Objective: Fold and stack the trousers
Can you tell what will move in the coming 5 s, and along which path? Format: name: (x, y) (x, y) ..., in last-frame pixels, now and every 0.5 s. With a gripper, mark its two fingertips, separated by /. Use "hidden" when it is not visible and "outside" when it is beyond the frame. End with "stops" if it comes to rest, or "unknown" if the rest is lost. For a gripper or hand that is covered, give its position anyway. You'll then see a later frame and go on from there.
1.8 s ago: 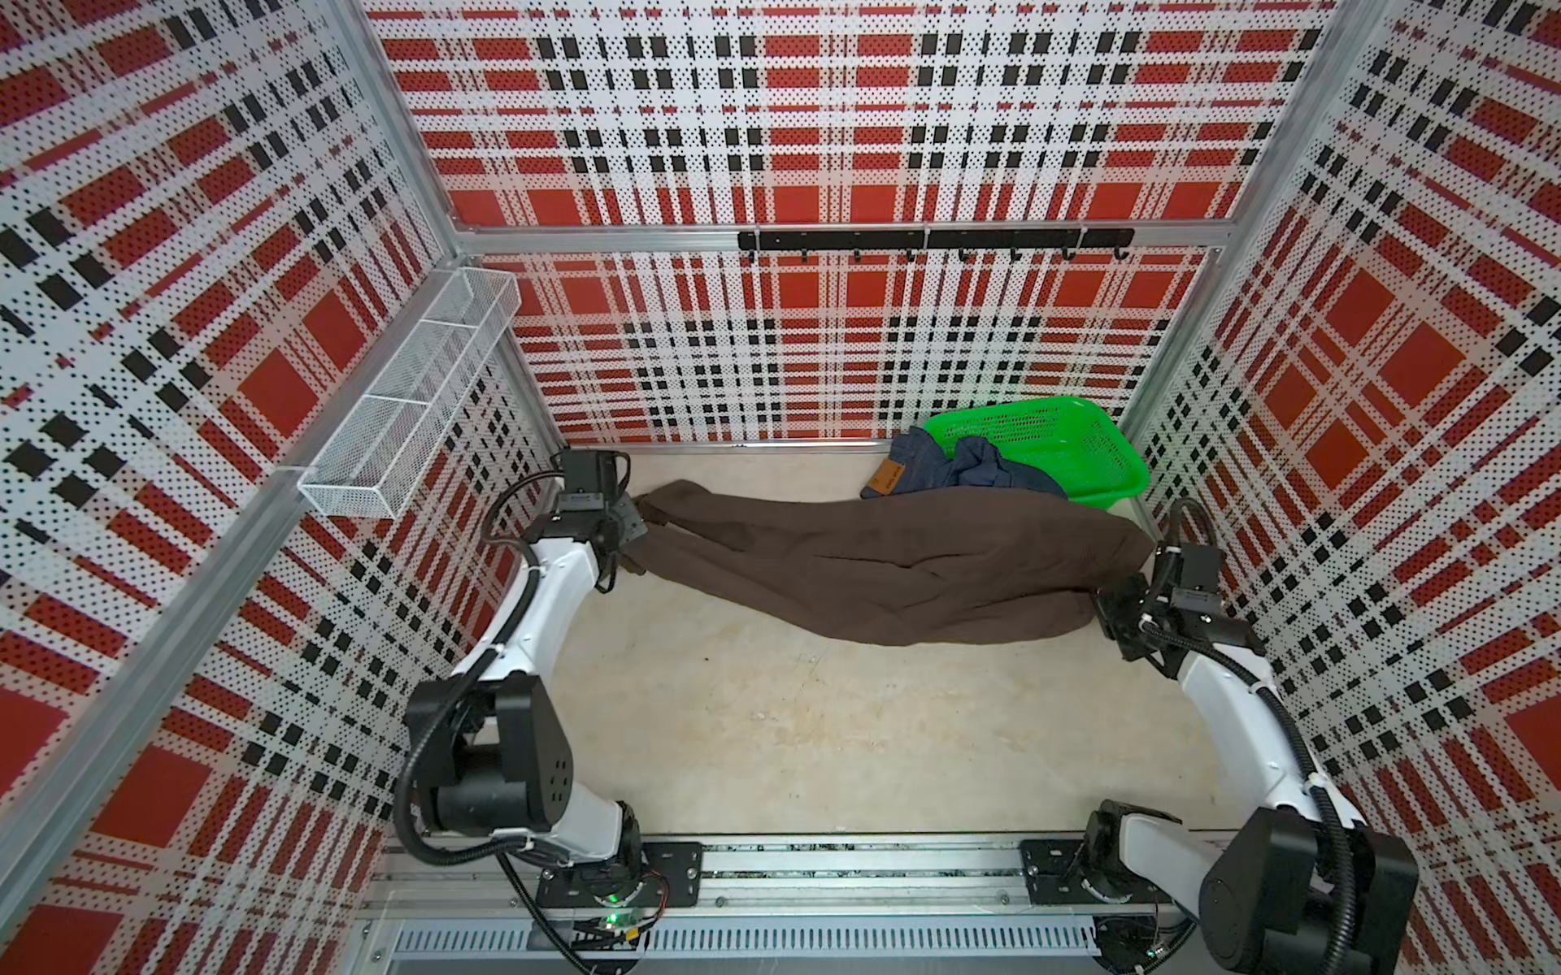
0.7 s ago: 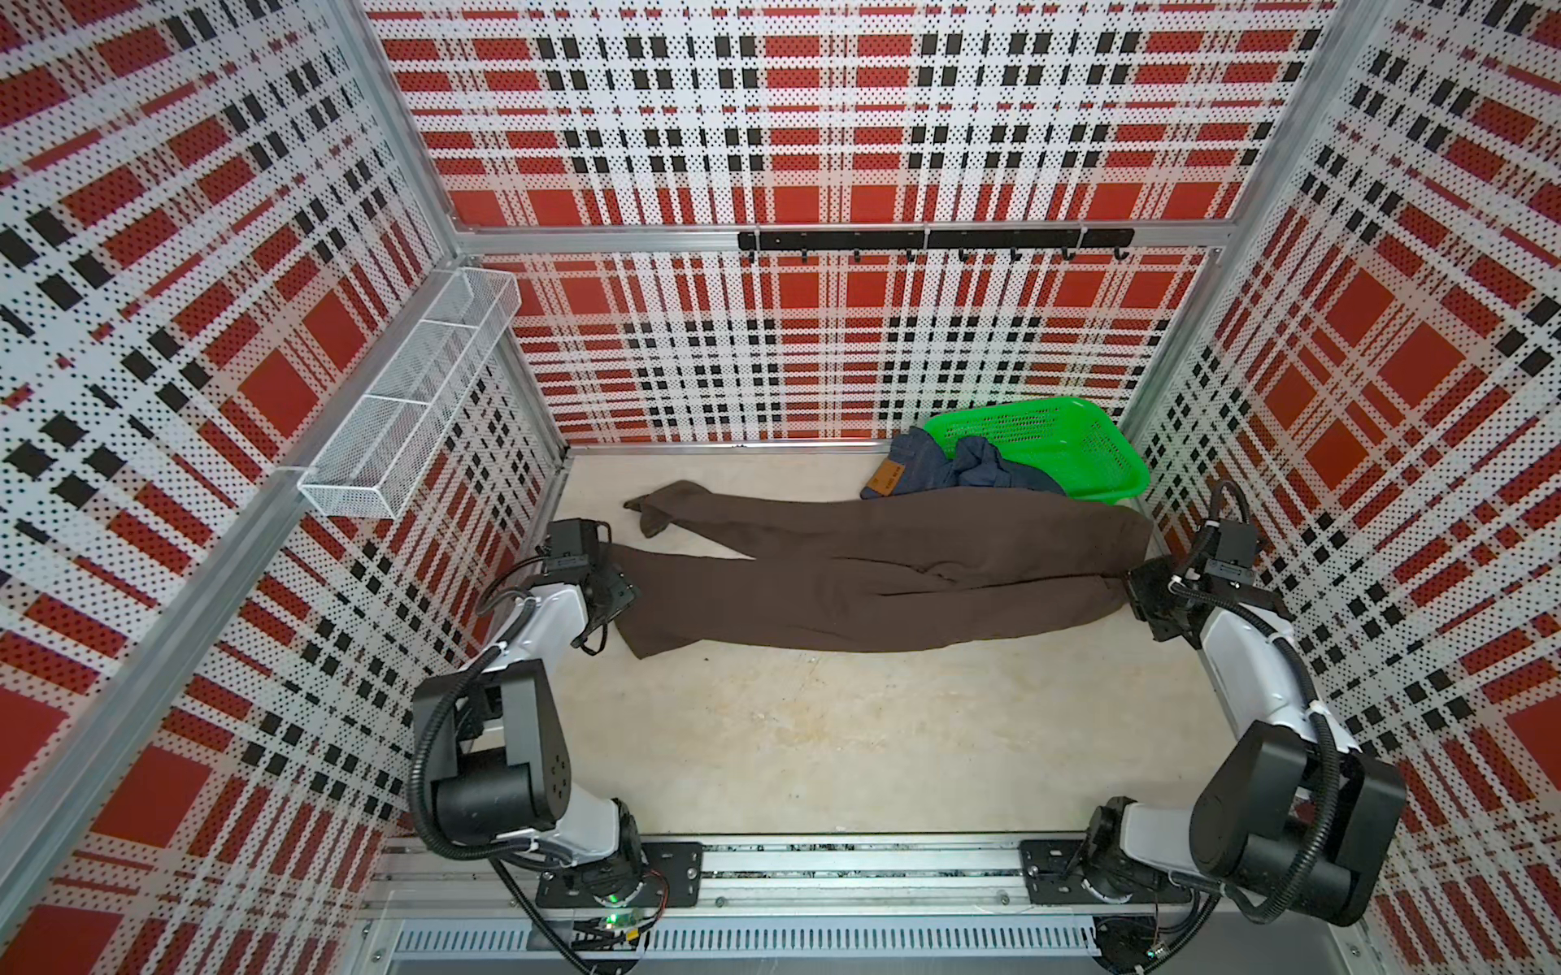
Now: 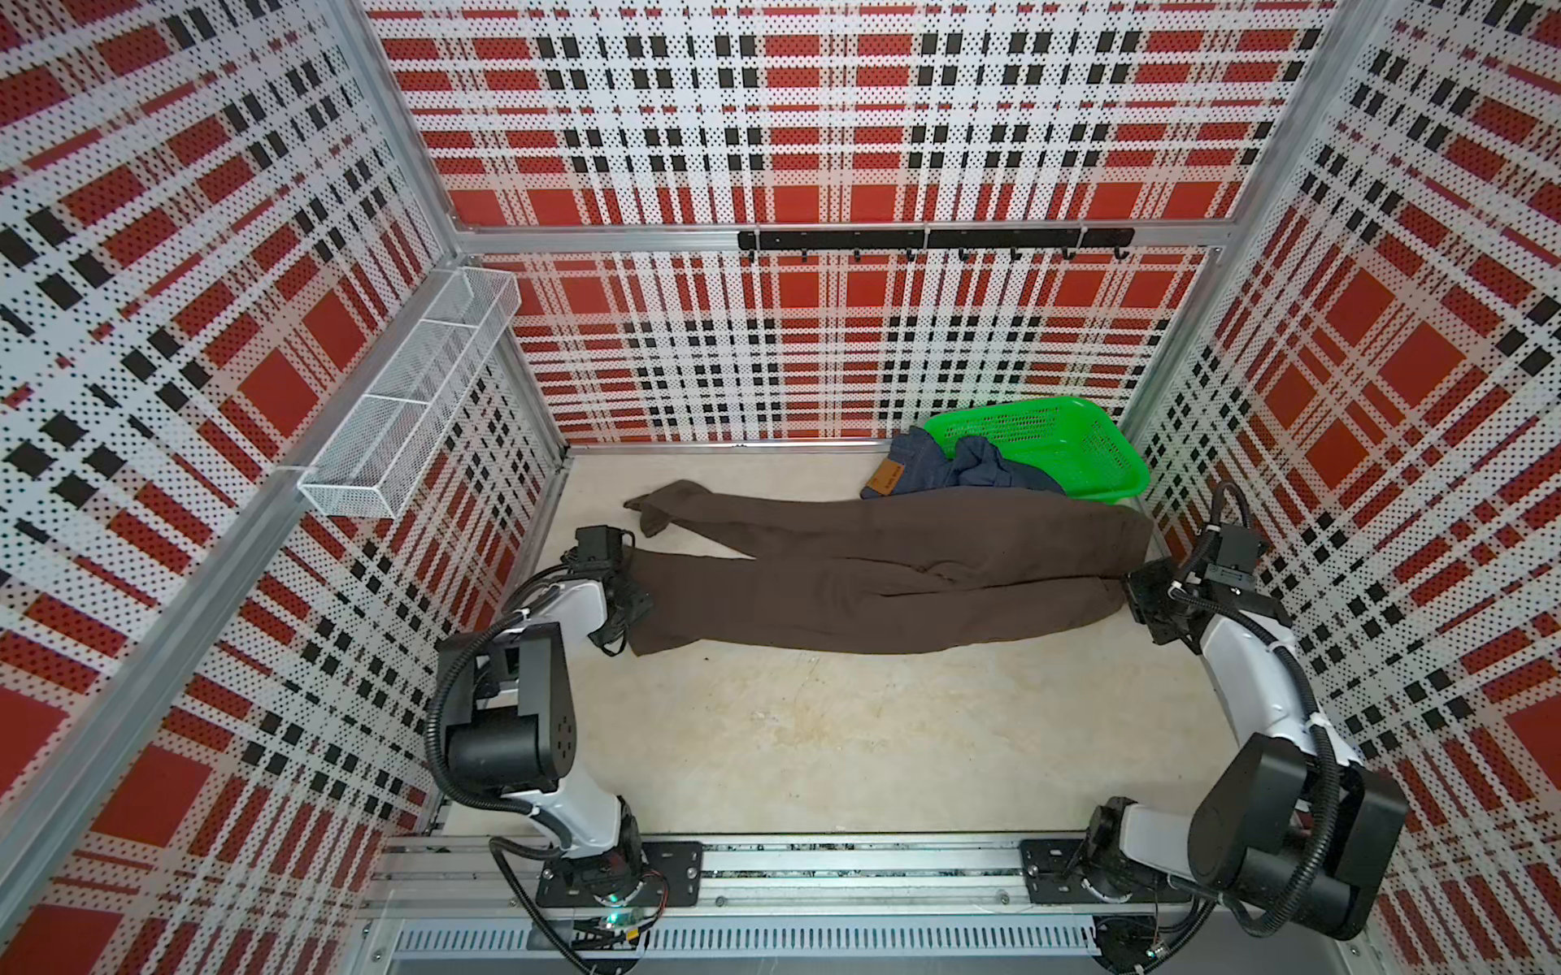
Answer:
brown trousers: (895, 573) (917, 566) (924, 565) (923, 565) (923, 573) (926, 591) stops
robot's left gripper: (622, 620)/(631, 613) (687, 522)/(688, 521) (821, 550)/(861, 554) (779, 532)/(820, 533) (820, 553)/(836, 555) (843, 625)/(858, 630) (805, 572)/(843, 572) (788, 586)/(818, 575) (788, 592)/(820, 580) (779, 600)/(817, 587) (789, 566)/(791, 565)

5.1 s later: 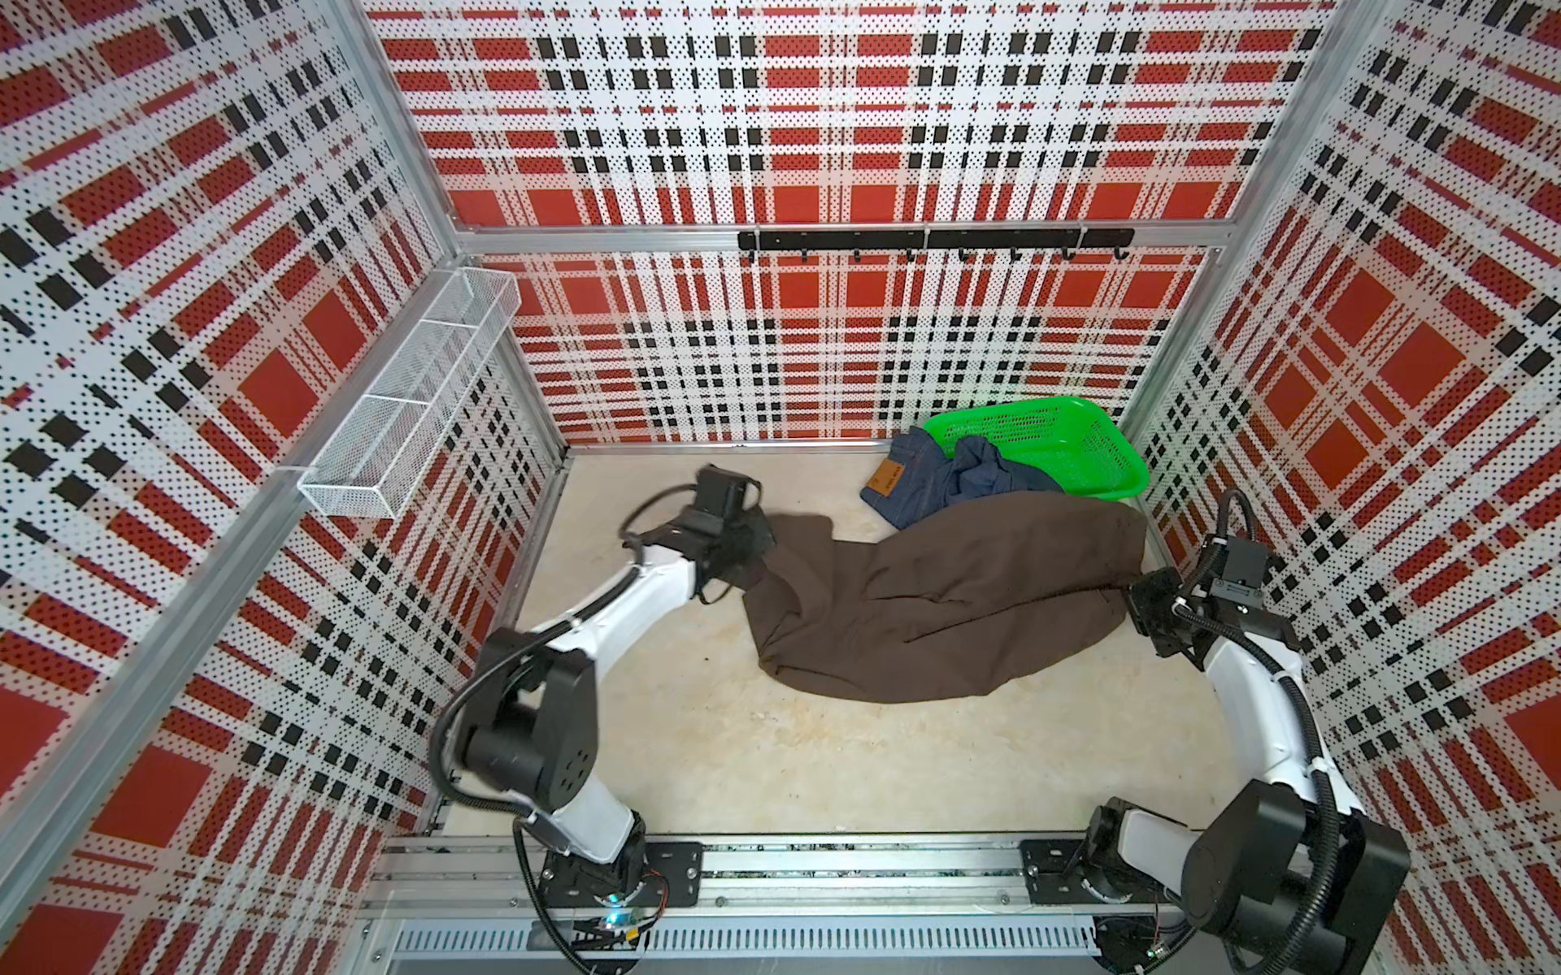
brown trousers: (937, 597) (905, 578) (869, 541) (861, 552) (888, 622) (888, 631) (881, 647) (869, 661) stops
robot's left gripper: (756, 534)/(758, 533) (496, 526)/(498, 524) (511, 415)/(513, 413) (474, 501)/(477, 498) (526, 595)/(528, 593) (470, 641)/(472, 638) (460, 658)/(487, 622) (472, 631)/(513, 584) (577, 551)/(624, 516) (648, 557)/(689, 531) (654, 563)/(686, 541)
robot's right gripper: (1128, 600)/(1128, 601) (1127, 613)/(1127, 613) (1173, 418)/(1173, 419) (1134, 630)/(1134, 631) (1135, 649)/(1135, 650) (1138, 701)/(1138, 702) (1146, 720)/(1147, 721) (1163, 653)/(1187, 707) (1117, 597)/(1135, 645) (1093, 617)/(1102, 640) (1084, 646)/(1084, 646)

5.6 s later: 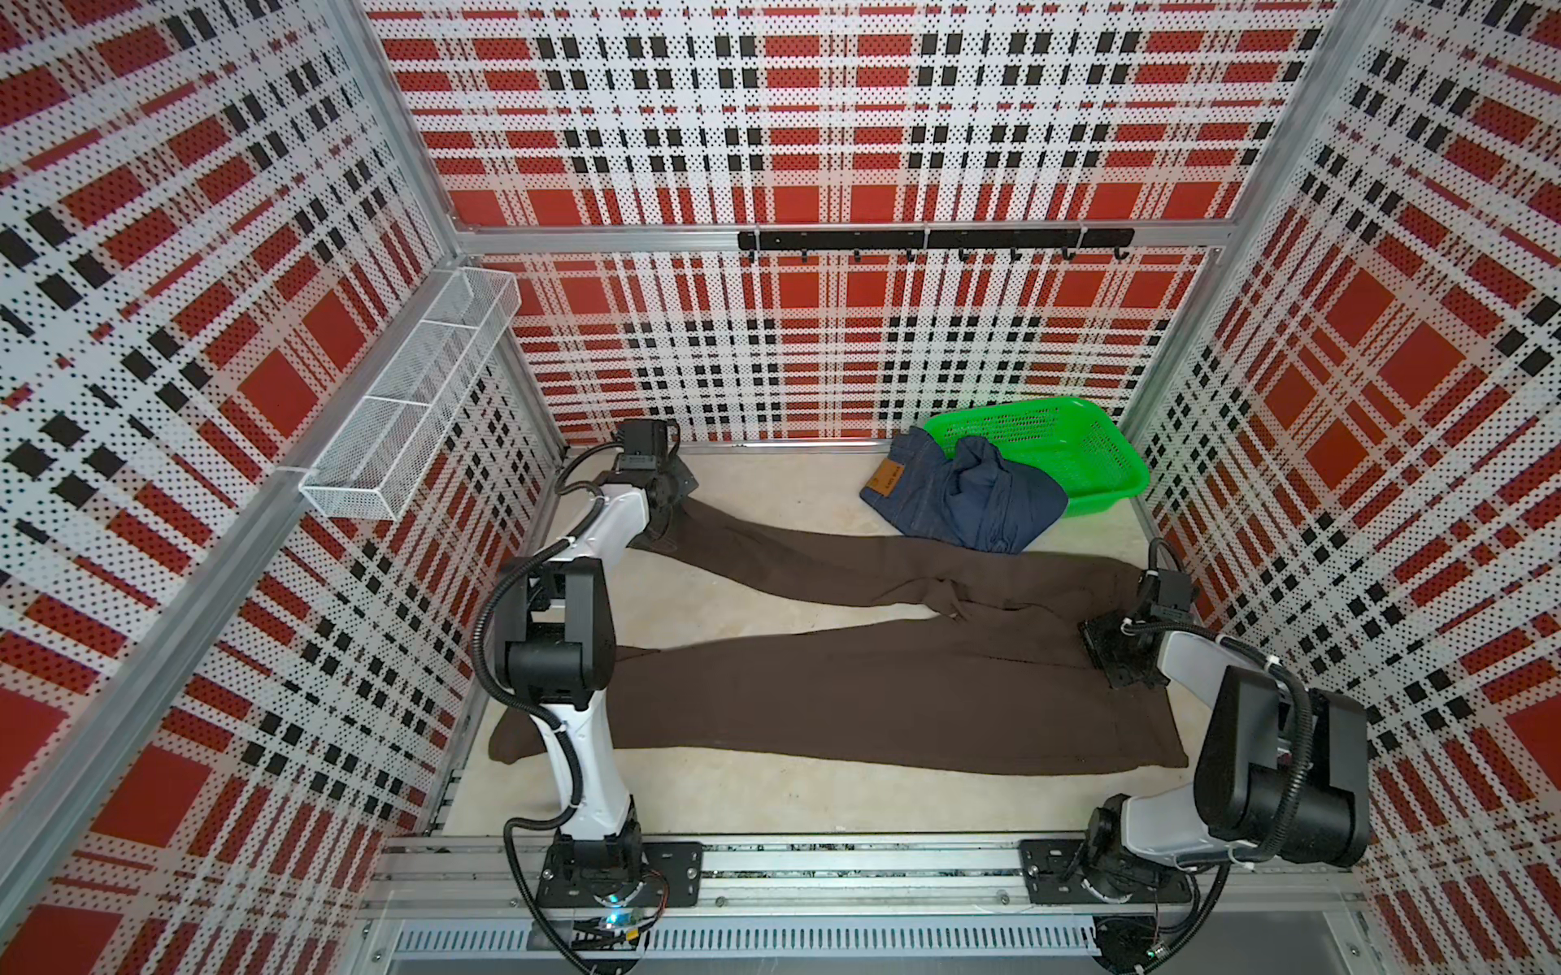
brown trousers: (861, 661) (861, 659) (859, 657) (857, 656) (855, 656) (842, 659) (819, 666) (835, 657) stops
robot's left gripper: (675, 485)/(676, 484) (668, 455)/(669, 455) (650, 459)/(651, 458) (630, 468)/(631, 468) (623, 472)/(624, 471) (567, 505)/(568, 505) (548, 525)/(549, 524) (628, 495)/(629, 495) (638, 487)/(639, 487) (610, 477)/(638, 462) (623, 476)/(653, 463)
robot's right gripper: (1084, 646)/(1084, 646) (1105, 564)/(1116, 594) (1089, 547)/(1096, 575) (1100, 554)/(1105, 583) (1096, 561)/(1097, 567) (1123, 579)/(1123, 580) (1130, 599)/(1130, 600) (1126, 575)/(1126, 575) (1110, 564)/(1110, 564) (1097, 541)/(1102, 557) (1123, 510)/(1133, 538)

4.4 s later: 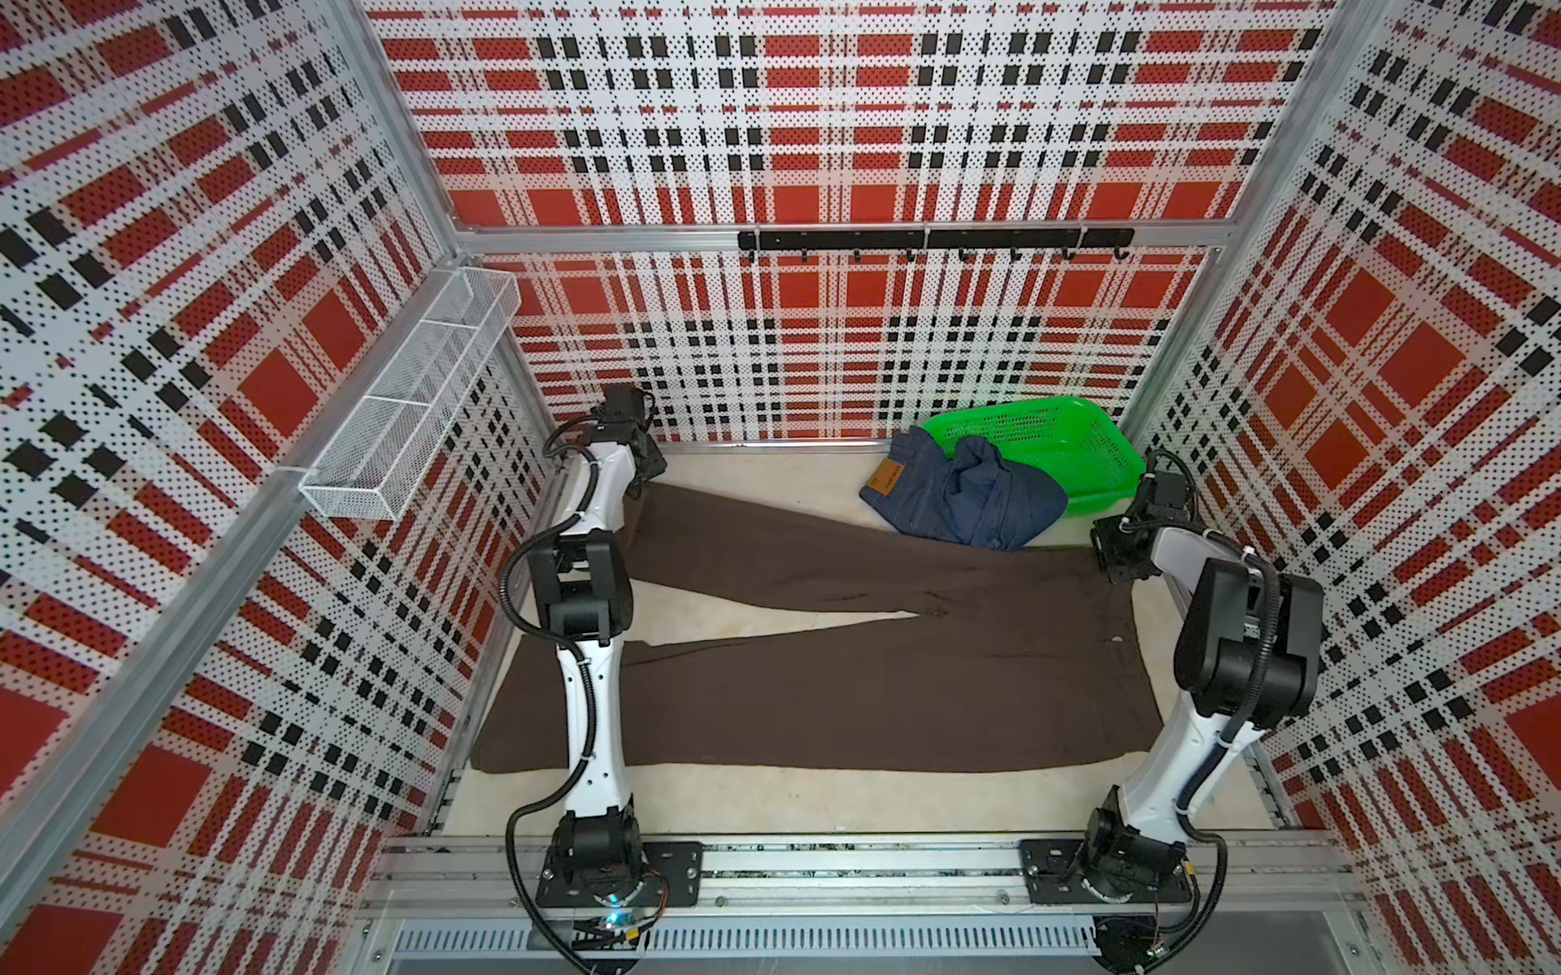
robot's left gripper: (625, 478)/(646, 466) (599, 479)/(633, 463) (668, 514)/(688, 507) (672, 510)/(690, 504) (646, 512)/(680, 501) (645, 511)/(674, 503) (655, 523)/(686, 516) (663, 515)/(668, 514) (615, 467)/(618, 466) (605, 465)/(609, 463) (583, 472)/(614, 456)
robot's right gripper: (1099, 546)/(1101, 555) (1121, 502)/(1130, 530) (1071, 567)/(1076, 576) (1036, 620)/(1036, 620) (1031, 623)/(1033, 625) (1029, 622)/(1031, 624) (1026, 621)/(1028, 623) (1024, 620)/(1025, 621) (1022, 618)/(1022, 619) (1021, 621)/(1022, 622) (1031, 593)/(1040, 606)

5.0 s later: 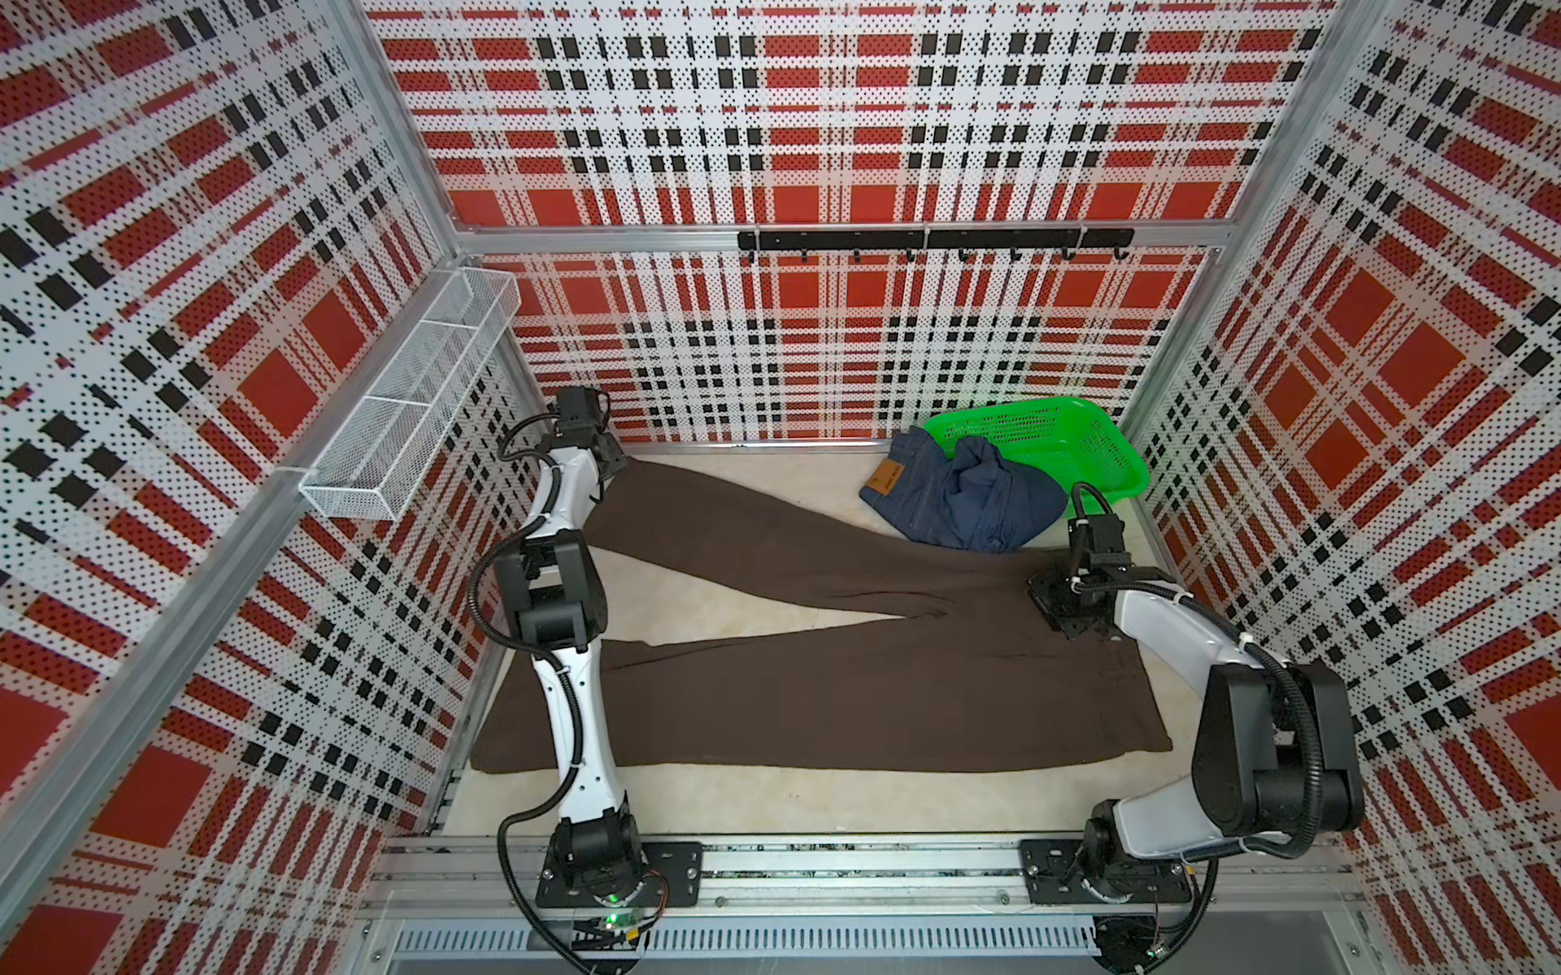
brown trousers: (832, 646) (832, 646) (858, 663) (873, 673) stops
robot's left gripper: (584, 475)/(615, 459) (583, 471)/(617, 450) (543, 480)/(577, 453) (571, 516)/(605, 490) (528, 541)/(564, 510) (547, 530)/(585, 501) (563, 513)/(601, 486) (564, 511)/(604, 485) (562, 504)/(602, 478) (623, 468)/(659, 448) (662, 500)/(690, 483)
robot's right gripper: (1032, 595)/(1042, 609) (1057, 645)/(1070, 667) (1095, 708)/(1116, 741) (1111, 630)/(1127, 656) (1125, 628)/(1135, 653) (1154, 597)/(1167, 635) (1165, 602)/(1175, 639) (1166, 602)/(1175, 634) (1170, 622)/(1170, 624) (1180, 614)/(1180, 616) (1159, 626)/(1160, 628)

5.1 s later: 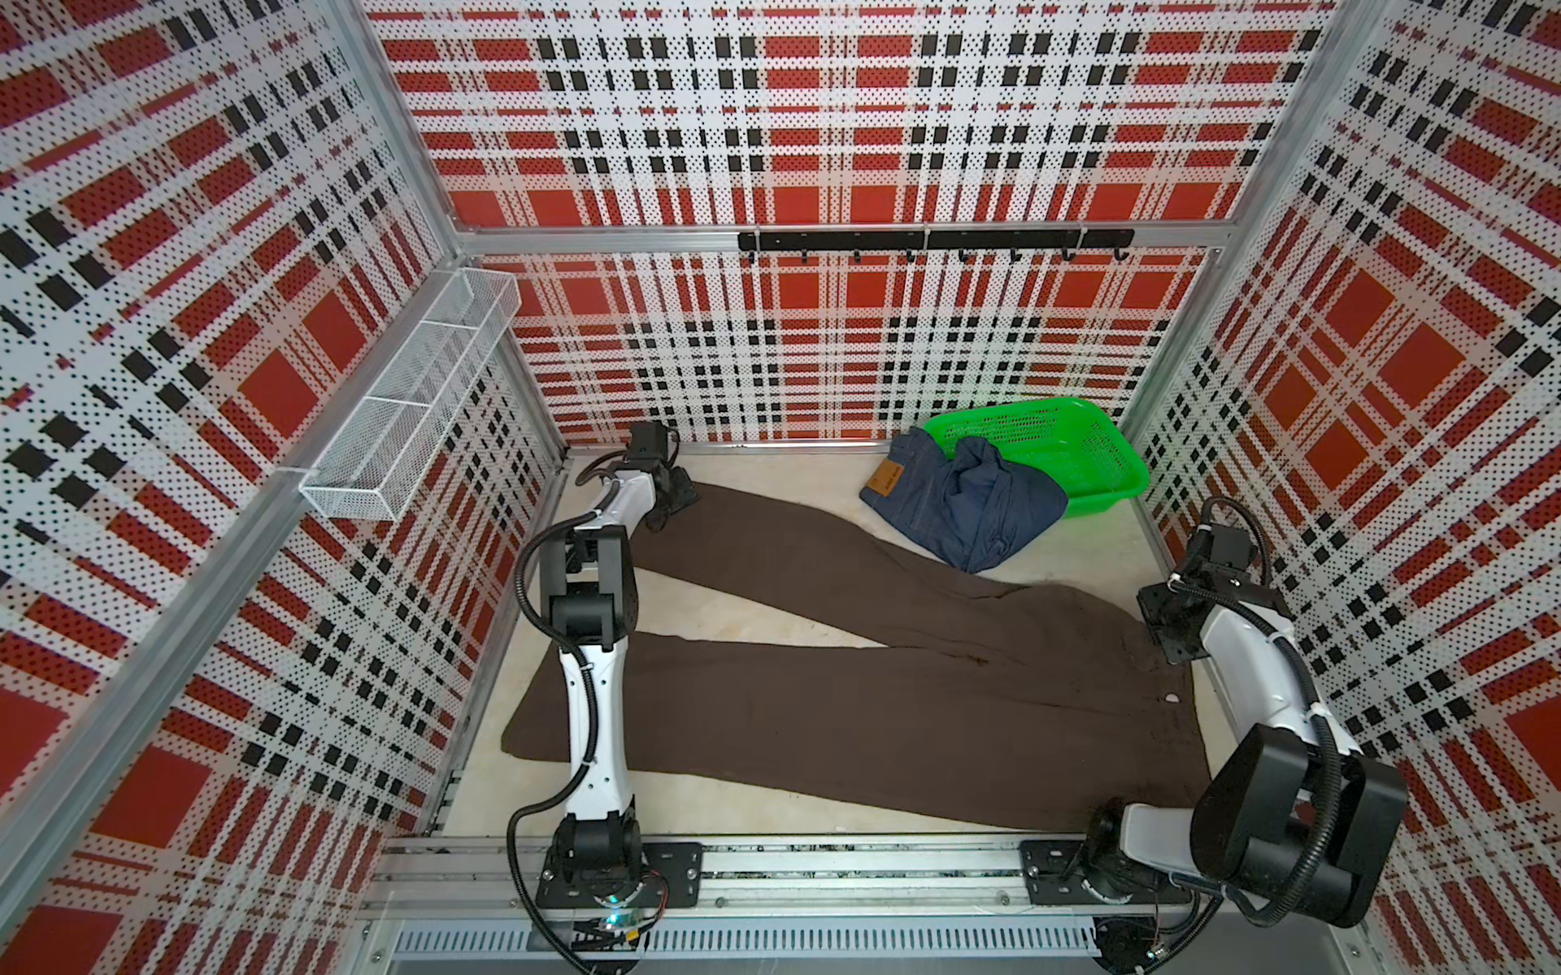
robot's left gripper: (662, 510)/(688, 494) (613, 541)/(638, 522) (590, 455)/(621, 432) (604, 482)/(634, 462) (621, 480)/(648, 458) (613, 503)/(636, 480) (607, 509)/(630, 489) (617, 514)/(632, 504) (616, 508)/(618, 507) (585, 433)/(587, 431) (545, 468)/(546, 466)

